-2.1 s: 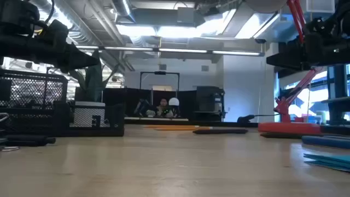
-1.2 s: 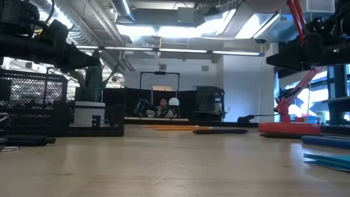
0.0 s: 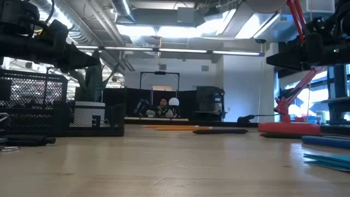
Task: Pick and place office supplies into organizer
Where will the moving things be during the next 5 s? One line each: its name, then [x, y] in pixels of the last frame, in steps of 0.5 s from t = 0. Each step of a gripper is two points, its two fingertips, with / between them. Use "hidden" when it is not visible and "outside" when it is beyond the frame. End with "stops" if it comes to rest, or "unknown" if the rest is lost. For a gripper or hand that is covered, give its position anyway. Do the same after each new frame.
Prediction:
robot's left gripper: [99, 63]/[99, 63] [99, 63]/[99, 63] [99, 63]/[99, 63] [99, 63]/[99, 63] [99, 63]/[99, 63] [99, 63]/[99, 63] [99, 63]/[99, 63] [98, 63]/[99, 61] [99, 57]/[100, 54] [111, 49]/[110, 44] [121, 67]/[117, 67]

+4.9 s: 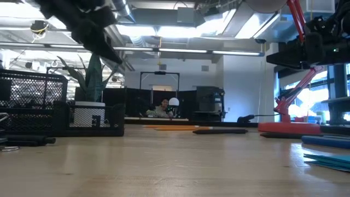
robot's left gripper: [121, 64]/[119, 63] [118, 82]/[112, 83] [111, 96]/[102, 97] [111, 96]/[101, 97] [110, 96]/[99, 98] [104, 112]/[93, 113] [101, 115]/[90, 117] [102, 116]/[91, 116] [102, 116]/[90, 117] [102, 117]/[90, 118] [101, 125]/[90, 126]

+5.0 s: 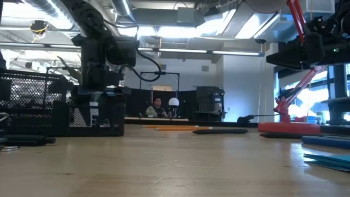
black binder clip: [98, 121] [98, 121] [99, 121] [100, 121] [103, 115] [117, 68] [107, 26] [98, 8] [37, 22] [2, 71] [4, 98]
robot's left gripper: [101, 125]/[90, 126] [100, 125]/[94, 126] [98, 125]/[96, 125] [99, 125]/[97, 125] [103, 117]/[101, 117] [117, 73]/[116, 73] [123, 27]/[123, 26] outside [68, 11]/[67, 8] outside [4, 95]/[5, 95]

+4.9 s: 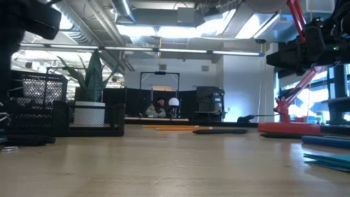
black binder clip: [4, 96] [3, 104] [2, 108] hidden hidden hidden hidden hidden hidden hidden hidden
robot's left gripper: [4, 92]/[4, 92] outside outside outside outside outside outside outside outside outside outside

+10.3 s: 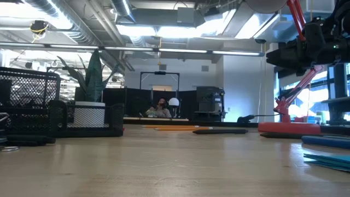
black binder clip: hidden [34, 55] [45, 82] hidden hidden hidden hidden hidden hidden hidden hidden
robot's left gripper: outside [33, 49]/[33, 49] [40, 76]/[40, 76] outside outside outside outside [41, 50]/[36, 44] outside [126, 24]/[124, 21] [10, 74]/[10, 74]

